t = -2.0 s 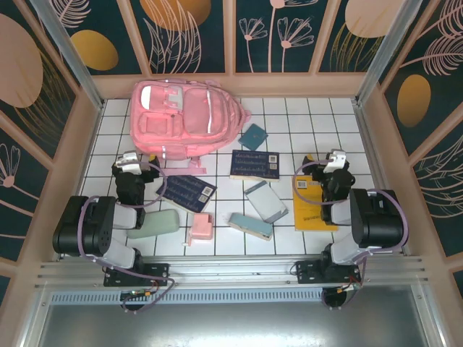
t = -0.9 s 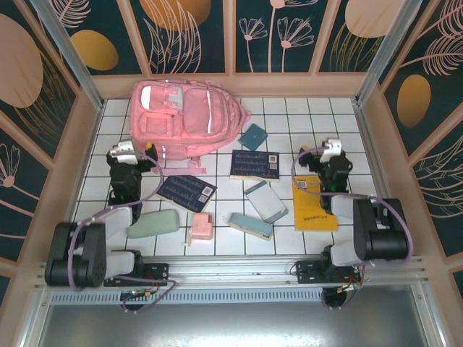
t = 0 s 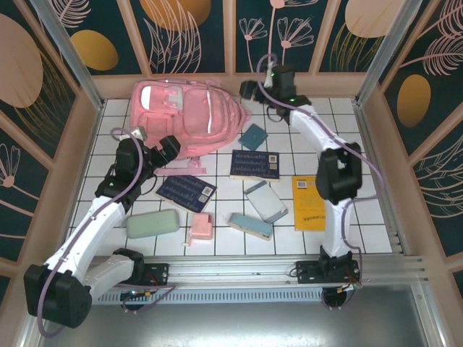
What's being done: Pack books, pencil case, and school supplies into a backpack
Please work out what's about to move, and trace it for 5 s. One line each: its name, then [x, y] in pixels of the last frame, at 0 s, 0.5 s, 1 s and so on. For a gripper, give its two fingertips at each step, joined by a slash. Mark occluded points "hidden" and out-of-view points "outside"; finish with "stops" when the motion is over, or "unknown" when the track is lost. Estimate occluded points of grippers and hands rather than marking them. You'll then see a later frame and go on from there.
left gripper: [171, 137]/[178, 145] [179, 149]/[186, 158] [180, 150]/[187, 159] [174, 152]/[180, 161] [175, 155]/[180, 165] [184, 164]/[187, 173] [187, 161]/[190, 170] [187, 156]/[191, 164] [185, 155]/[189, 163] stops
right gripper: [242, 94]/[245, 82] [237, 114]/[239, 103] [235, 112]/[237, 107] [231, 101]/[232, 96] [228, 97]/[230, 92] [226, 95]/[227, 91] [223, 94]/[224, 90] [221, 93]/[222, 89] [220, 94]/[221, 89] stops

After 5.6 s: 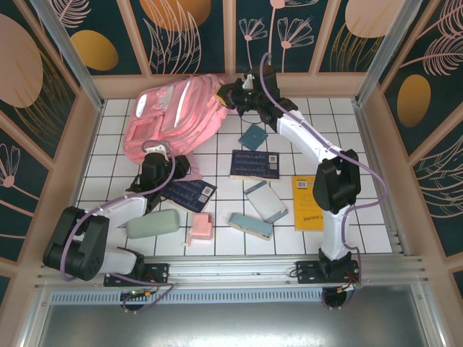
pink backpack: [175, 118] [174, 120] [173, 123] [172, 126] [171, 131] [168, 135] [165, 141] [164, 142] [164, 144] stops
left gripper: [183, 157]/[188, 164] [195, 147]/[199, 156] [206, 138]/[211, 147] [215, 131]/[219, 141] [219, 127]/[223, 138] [199, 132]/[203, 145] [192, 132]/[194, 145] [197, 142]/[197, 155] [199, 146]/[197, 159] [193, 147]/[191, 158] [189, 147]/[188, 154]
right gripper: [216, 96]/[217, 92] [216, 102]/[217, 97] [216, 107]/[217, 103] [217, 116]/[218, 111] [221, 129]/[222, 124] [214, 138]/[216, 134] [209, 144]/[210, 140] [208, 147]/[209, 142] [207, 148]/[209, 144] [204, 148]/[205, 142] [204, 155]/[207, 142]

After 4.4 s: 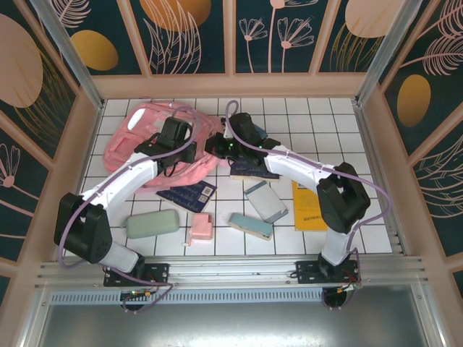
pink backpack: [162, 145] [164, 146] [171, 147] [176, 147] [176, 147] [175, 147] [178, 145] stops
left gripper: [195, 147]/[192, 159] [189, 148]/[187, 155] [190, 143]/[189, 150] [194, 139]/[194, 146] [195, 137]/[194, 144] [194, 137]/[193, 143] [197, 137]/[196, 143] [198, 138]/[198, 144] stops
right gripper: [205, 148]/[206, 144] [202, 149]/[203, 136] [213, 178]/[227, 166] [210, 184]/[223, 174] [209, 185]/[220, 177] [208, 185]/[216, 178] [220, 178]/[224, 174] [224, 170]/[227, 166] [228, 160]/[232, 155] [227, 156]/[233, 150] [225, 157]/[233, 150]

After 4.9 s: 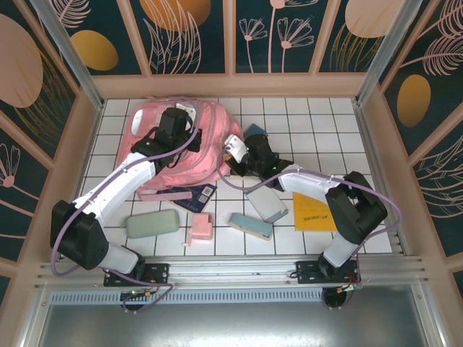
pink backpack: [179, 142] [178, 142] [179, 140] [182, 141] [192, 139] [202, 136] [204, 136] [201, 137] [199, 139] stops
left gripper: [201, 140]/[200, 146] [200, 140]/[199, 147] [201, 140]/[200, 146] [203, 141]/[202, 147] [211, 134]/[208, 139] [218, 127]/[215, 131] [212, 131]/[209, 135] [198, 143]/[195, 147] [184, 155]/[181, 159] [179, 156]/[176, 160] [176, 146]/[173, 149]
right gripper: [225, 158]/[233, 150] [224, 156]/[231, 150] [230, 152]/[233, 148] [237, 146]/[239, 142] [237, 149]/[242, 144] [237, 153]/[244, 146] [228, 159]/[236, 153] [214, 168]/[222, 163] [200, 177]/[207, 174] [197, 179]/[201, 177] [201, 176]/[204, 174]

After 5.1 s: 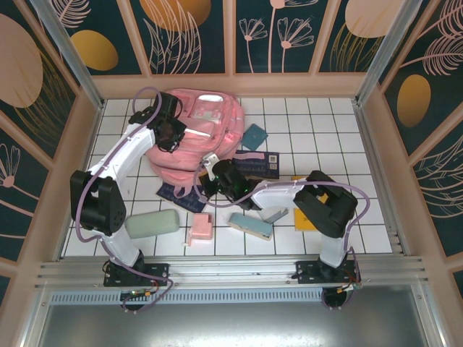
left gripper: [176, 143]/[173, 146] [169, 137]/[167, 140] [166, 133]/[163, 137] [164, 135]/[162, 139] [167, 129]/[166, 136] [170, 124]/[169, 132] [178, 101]/[184, 109] [178, 122]/[195, 131] [184, 131]/[199, 141] [187, 117]/[195, 120] [174, 103]/[179, 105]
right gripper: [202, 176]/[205, 173] [223, 159]/[226, 157] [232, 142]/[234, 140] [229, 138]/[232, 134] [207, 154]/[210, 149] [189, 160]/[191, 154] [196, 136]/[199, 130] [204, 128]/[208, 122] [207, 127]/[210, 121] [206, 126]/[210, 120] [211, 120]/[212, 114]

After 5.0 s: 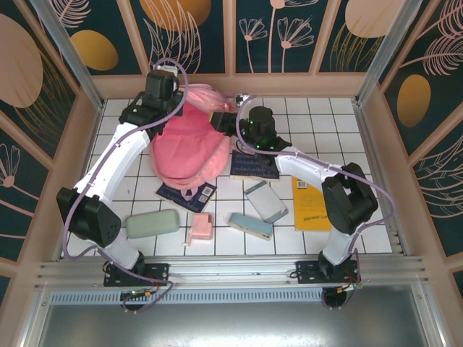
pink backpack: [192, 135] [183, 134] [176, 145] [181, 142] [183, 141] stops
left gripper: [174, 103]/[179, 105] [162, 97]/[168, 97] [163, 113]/[168, 114] [177, 116]/[180, 121] [184, 120]/[186, 127] [186, 124]/[189, 131] stops
right gripper: [211, 120]/[212, 114] [205, 132]/[205, 123] [203, 127]/[203, 117] [226, 159]/[226, 145] [238, 185]/[236, 170] [241, 207]/[236, 193] [244, 217]/[237, 203] [238, 230]/[236, 212] [238, 233]/[240, 215] [239, 227]/[247, 213] [236, 221]/[246, 210]

